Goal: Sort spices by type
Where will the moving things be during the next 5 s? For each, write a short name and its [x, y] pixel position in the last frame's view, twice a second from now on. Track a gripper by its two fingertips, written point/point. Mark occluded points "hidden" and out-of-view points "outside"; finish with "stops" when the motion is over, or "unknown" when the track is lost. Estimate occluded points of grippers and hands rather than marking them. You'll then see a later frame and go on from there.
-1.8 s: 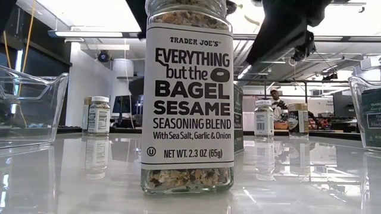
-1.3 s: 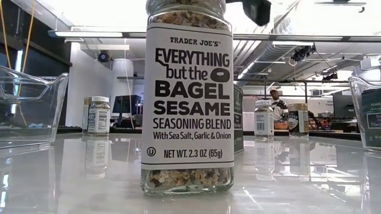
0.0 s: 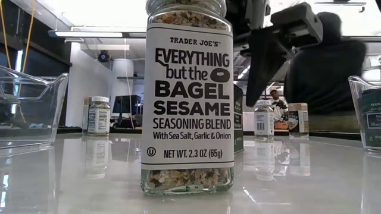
green black pepper tin: [226, 118] [236, 101] [264, 15] hidden hidden hidden hidden hidden hidden hidden hidden
robot's right gripper: [241, 114]/[209, 113] [229, 116]/[217, 115] [249, 18]/[239, 29] outside outside outside outside outside outside outside [271, 10]/[271, 10]

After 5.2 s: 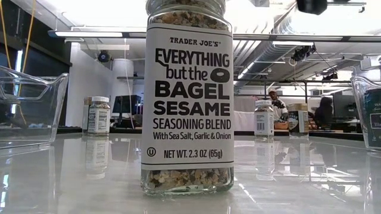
robot's left gripper: outside [105, 30]/[105, 30] [116, 81]/[116, 81] [98, 94]/[99, 94] [90, 99]/[92, 99] [92, 106]/[92, 106] [91, 106]/[91, 106] [87, 109]/[87, 109] [96, 110]/[96, 110] [117, 111]/[117, 111] [125, 107]/[125, 107]
robot's right gripper: [250, 3]/[250, 3] [230, 23]/[230, 23] [223, 38]/[223, 38] [227, 58]/[227, 58] [231, 69]/[232, 69] [231, 68]/[231, 68] [231, 64]/[231, 64] stops

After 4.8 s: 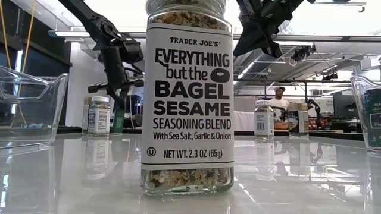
green black pepper tin: [118, 119] [119, 120] [119, 120] [119, 120] [120, 120] [122, 120] [133, 120] [136, 119] [131, 124] [137, 136] [137, 136]
robot's left gripper: [122, 110]/[122, 110] [120, 101]/[120, 101] [122, 104]/[122, 104] [118, 104]/[118, 104] [120, 109]/[120, 109] [123, 110]/[123, 110] [133, 110]/[133, 110] [132, 109]/[132, 109] [157, 87]/[157, 87] [146, 78]/[146, 78] [134, 112]/[134, 112]
robot's right gripper: [231, 64]/[231, 64] [231, 64]/[231, 64] [231, 64]/[231, 64] [231, 64]/[231, 64] [231, 64]/[231, 64] [231, 64]/[231, 64] [231, 64]/[231, 64] [231, 64]/[231, 65] [232, 65]/[232, 65] [232, 63]/[232, 64] [233, 43]/[233, 43]

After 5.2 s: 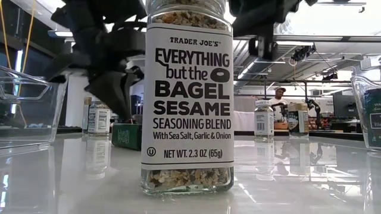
green black pepper tin: [137, 136] [137, 136] [137, 136] [139, 137] [147, 138] [148, 138] [146, 128] [145, 116] hidden hidden hidden
clear plastic bin: [30, 108] [21, 109] stops
robot's left gripper: [128, 117]/[128, 117] [120, 130]/[120, 130] [127, 138]/[127, 138] [136, 143]/[136, 143] [147, 139]/[147, 139] [142, 143]/[142, 143] [145, 145]/[145, 145] [154, 137]/[154, 137] [163, 127]/[163, 127] [148, 119]/[148, 119] [124, 131]/[124, 131]
robot's right gripper: [227, 46]/[227, 46] [184, 78]/[184, 78] [185, 137]/[185, 137] [176, 136]/[176, 137] [186, 146]/[186, 146] [188, 147]/[188, 147] [170, 120]/[170, 121] [159, 92]/[159, 93] [159, 88]/[159, 89] [175, 57]/[175, 57] [176, 54]/[176, 54]

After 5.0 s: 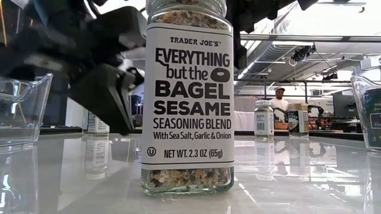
green black pepper tin: hidden hidden [243, 118] [244, 119] [244, 119] [244, 119] [244, 119] [237, 63] [346, 15] hidden hidden
robot's left gripper: [124, 131]/[124, 131] [149, 148]/[149, 148] [220, 133]/[220, 133] [181, 101]/[181, 101] [139, 38]/[139, 38] [131, 21]/[131, 21] [131, 22]/[131, 22] [133, 24]/[133, 24] [141, 18]/[141, 18] stops
robot's right gripper: [176, 54]/[176, 54] [199, 29]/[200, 29] [223, 26]/[223, 27] [217, 14]/[217, 14] [234, 27]/[234, 56] [219, 84]/[225, 93] [228, 109]/[239, 119] [217, 96]/[221, 101] [320, 13]/[323, 22] outside outside

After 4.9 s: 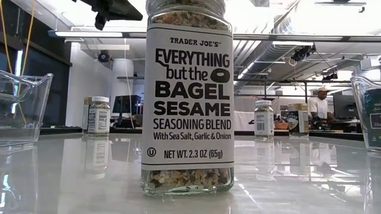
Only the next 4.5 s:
robot's right gripper: outside outside outside outside outside outside outside outside outside [255, 30]/[255, 30]

